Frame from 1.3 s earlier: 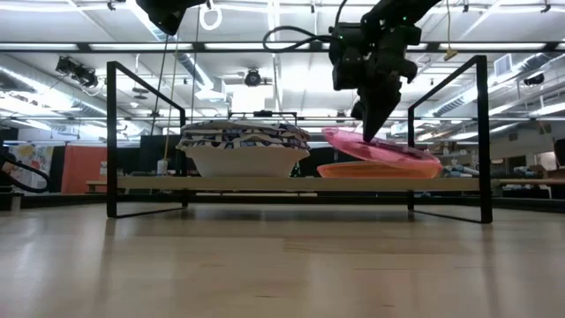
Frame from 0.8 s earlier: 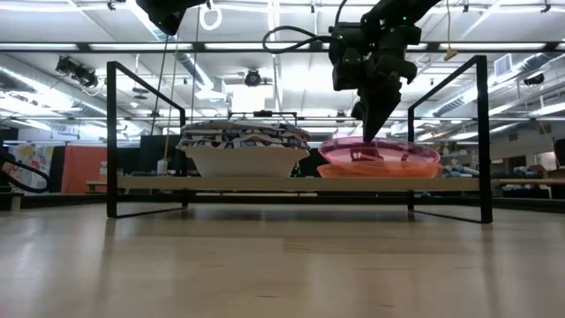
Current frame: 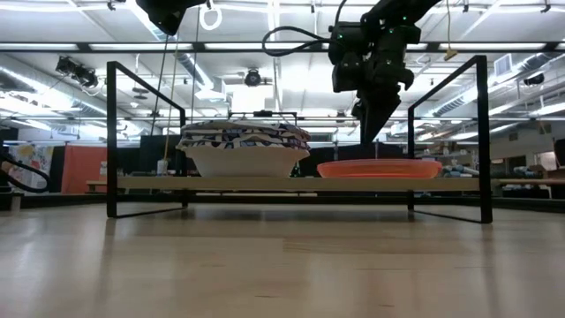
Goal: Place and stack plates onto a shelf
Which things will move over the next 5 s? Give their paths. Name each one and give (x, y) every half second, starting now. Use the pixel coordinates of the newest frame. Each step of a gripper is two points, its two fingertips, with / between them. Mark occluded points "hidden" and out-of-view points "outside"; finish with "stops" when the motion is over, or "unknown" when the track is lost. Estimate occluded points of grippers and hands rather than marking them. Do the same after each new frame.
robot's left gripper: outside outside outside outside outside (124, 17)/(113, 5) (138, 49)/(128, 40) (147, 66)/(138, 57) (148, 70)/(139, 62) stops
robot's right gripper: (369, 141)/(365, 145) (333, 130)/(331, 134) (315, 121)/(314, 124) (288, 97)/(287, 100) (283, 92)/(283, 96) (283, 92)/(283, 96) (286, 73)/(286, 77) outside outside outside outside

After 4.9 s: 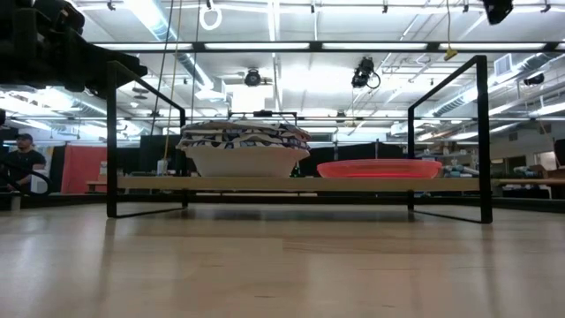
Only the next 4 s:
robot's right gripper: outside (455, 13)/(446, 25) (452, 32)/(444, 43) (452, 35)/(440, 48) (458, 37)/(444, 50) (457, 63)/(445, 75) (459, 69)/(446, 78) stops

